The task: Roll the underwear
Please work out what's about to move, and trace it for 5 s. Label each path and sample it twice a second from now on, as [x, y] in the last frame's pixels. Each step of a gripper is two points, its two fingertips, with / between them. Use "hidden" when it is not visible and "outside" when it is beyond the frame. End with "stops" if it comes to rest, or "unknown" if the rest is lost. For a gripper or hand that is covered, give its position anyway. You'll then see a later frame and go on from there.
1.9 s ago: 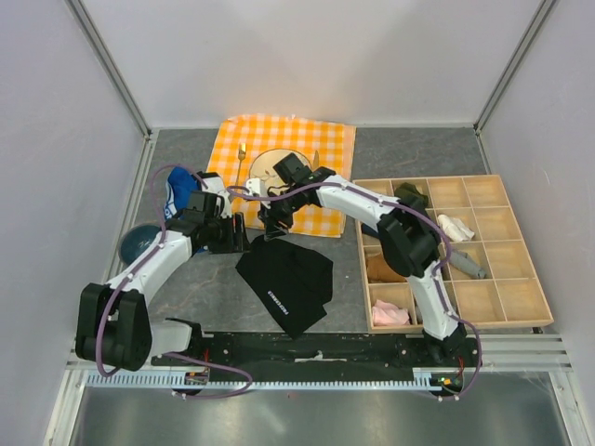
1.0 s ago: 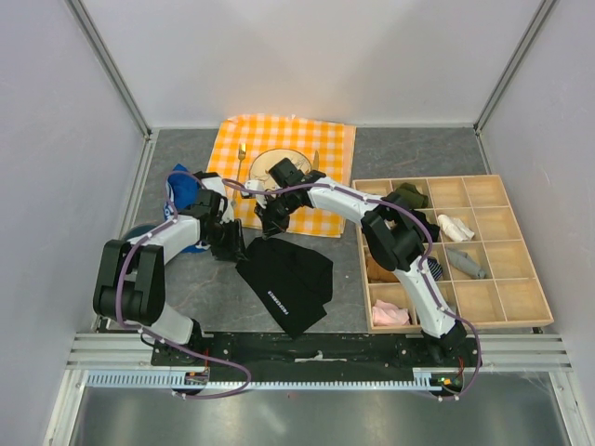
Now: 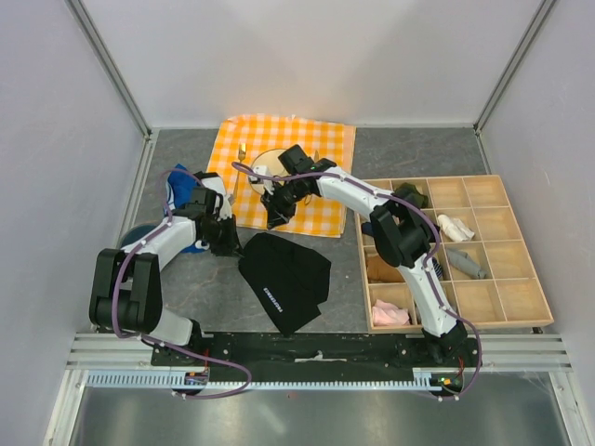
black underwear: [285, 278] [285, 278] [285, 274] [284, 268] [288, 277] [291, 290] [293, 296] [294, 298] [295, 294] stops
robot's left gripper: [244, 255]/[244, 255] [244, 255]/[244, 255] [243, 254]/[243, 254] [246, 244]/[246, 244] [259, 259]/[259, 259] [273, 293]/[273, 293] [279, 301]/[279, 301] [284, 308]/[284, 308] [277, 293]/[284, 293] [271, 282]/[274, 282] [269, 282]/[272, 281]
robot's right gripper: [268, 227]/[269, 221] [266, 240]/[268, 232] [266, 235]/[266, 235] [275, 220]/[275, 220] [297, 253]/[297, 253] [312, 280]/[312, 280] [318, 289]/[318, 289] [325, 296]/[325, 296] [324, 277]/[322, 274] [296, 263]/[296, 261] [312, 258]/[313, 256]

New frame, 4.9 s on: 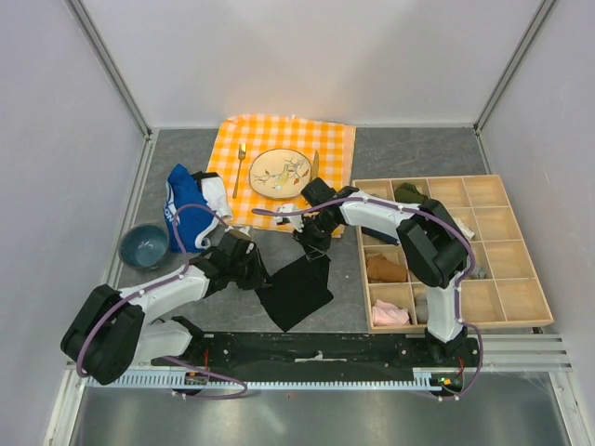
black underwear: [297, 292] [297, 290] [297, 289] [297, 289] [297, 289] [297, 289] [297, 288] [297, 283] stops
robot's left gripper: [269, 283]/[271, 282] [269, 281]/[271, 281] [266, 277]/[274, 275] [251, 243]/[271, 245] [241, 248]/[261, 253] [240, 248]/[259, 253] [239, 248]/[258, 253] [229, 242]/[249, 246] [228, 241]/[248, 245] [228, 242]/[248, 246] [236, 237]/[255, 242]
robot's right gripper: [309, 258]/[310, 255] [323, 253]/[323, 249] [323, 249]/[324, 242] [326, 298]/[310, 276] [316, 313]/[305, 301] [308, 307]/[307, 306] [310, 305]/[310, 305] [301, 291]/[301, 291] [291, 278]/[291, 278] [289, 277]/[287, 274] [298, 262]/[295, 255]

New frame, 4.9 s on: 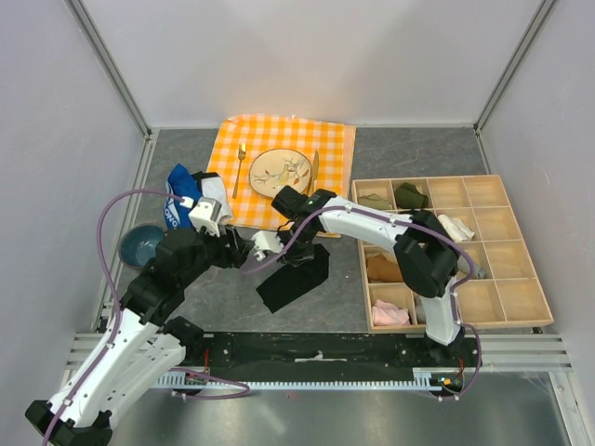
black underwear: [295, 279] [295, 279] [295, 279] [295, 278] [292, 277] [279, 284] [276, 285] [276, 285] [276, 283] stops
robot's left gripper: [233, 237]/[252, 242] [276, 272]/[291, 282] [286, 262]/[298, 276] [296, 263]/[299, 266] [291, 264]/[291, 264] [268, 276]/[268, 276] [256, 261]/[266, 257] [211, 209]/[237, 212] [221, 236]/[245, 239] [224, 238]/[247, 241] [243, 263]/[261, 260]
robot's right gripper: [295, 264]/[292, 257] [330, 241]/[330, 227] [330, 250]/[328, 236] [331, 253]/[329, 239] [333, 257]/[331, 243] [331, 263]/[327, 249] [312, 289]/[308, 275] [288, 312]/[281, 298] [292, 305]/[288, 298] [293, 286]/[292, 283] [305, 274]/[302, 264]

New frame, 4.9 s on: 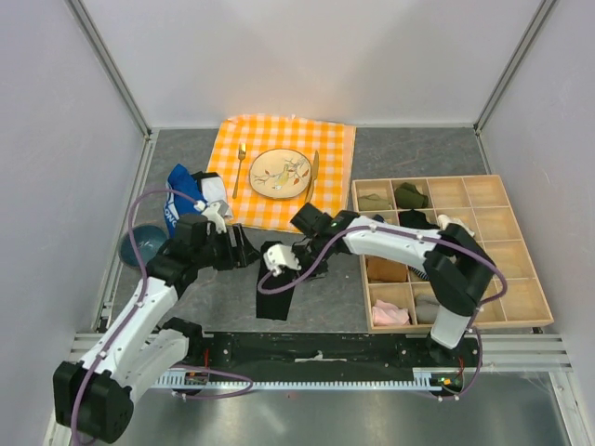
black underwear: [277, 280] [277, 280] [280, 279] [287, 278] [283, 277] [283, 277] [287, 278] [296, 281] [303, 283] stops
robot's left gripper: [242, 258]/[260, 255] [252, 294]/[269, 290] [266, 308]/[272, 307] [282, 303]/[290, 301] [251, 263]/[267, 264] [230, 249]/[249, 252] [228, 249]/[247, 253] [264, 262]/[275, 274] [262, 260]/[281, 275] [291, 291]/[299, 310] [312, 302]/[317, 325]
robot's right gripper: [305, 280]/[301, 270] [309, 259]/[309, 246] [308, 261]/[307, 247] [327, 291]/[319, 270] [315, 321]/[302, 302] [299, 312]/[292, 300] [296, 302]/[296, 302] [311, 308]/[311, 308] [320, 303]/[320, 303] stops

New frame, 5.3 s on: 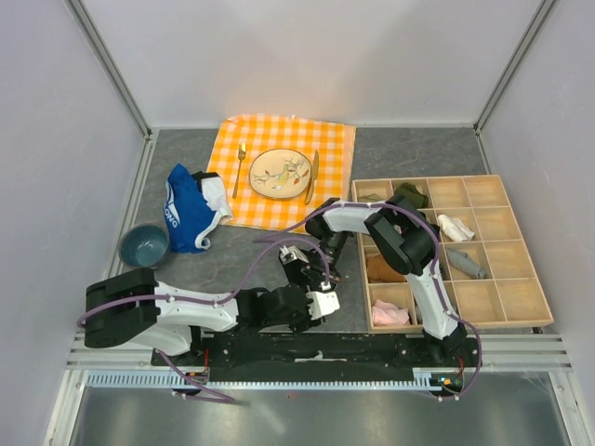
black underwear: [308, 284] [305, 283] [302, 282] [301, 284] [302, 282] [302, 281] [297, 274] [311, 283] [315, 283] [313, 285] [309, 287]
robot's left gripper: [312, 299]/[317, 318] [315, 309]/[315, 309] [304, 312]/[304, 312] [303, 308]/[303, 308] [306, 306]/[306, 306] [304, 303]/[304, 303] [292, 285]/[296, 288] [300, 302]/[305, 315] [314, 305]/[318, 323] [319, 301]/[321, 310] [316, 311]/[316, 311]
robot's right gripper: [322, 306]/[322, 306] [322, 306]/[322, 305] [327, 283]/[325, 279] [334, 310]/[326, 298] [317, 311]/[308, 299] [312, 304]/[308, 298] [312, 298]/[311, 297] [324, 304]/[323, 304] [327, 306]/[327, 305] [327, 306]/[327, 306] [333, 290]/[325, 273]

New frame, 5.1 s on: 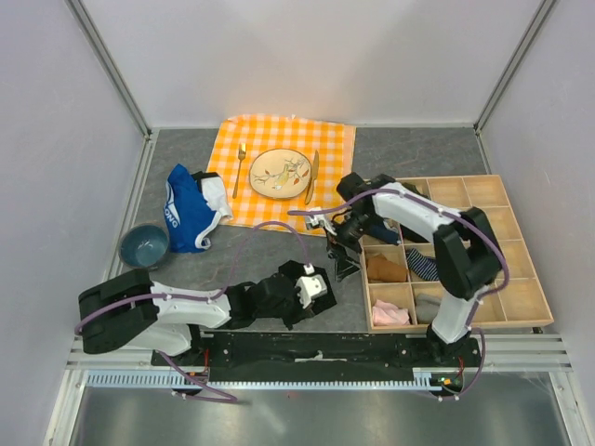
robot's left gripper: [313, 313]/[313, 313] [306, 313]/[306, 313] [307, 311]/[307, 311] [304, 308]/[306, 308] [297, 296]/[300, 303] [303, 318]/[307, 335] [314, 304]/[318, 322] [316, 297]/[320, 314] [319, 299]/[322, 316] [320, 307]/[320, 307] [317, 307]/[317, 307]
robot's right gripper: [335, 280]/[329, 258] [335, 291]/[326, 273] [325, 314]/[316, 302] [314, 305]/[312, 303] [322, 300]/[322, 300] [325, 304]/[325, 304] [328, 303]/[328, 303] [329, 304]/[329, 304] [329, 304]/[329, 304] [329, 304]/[329, 304] [335, 281]/[332, 276]

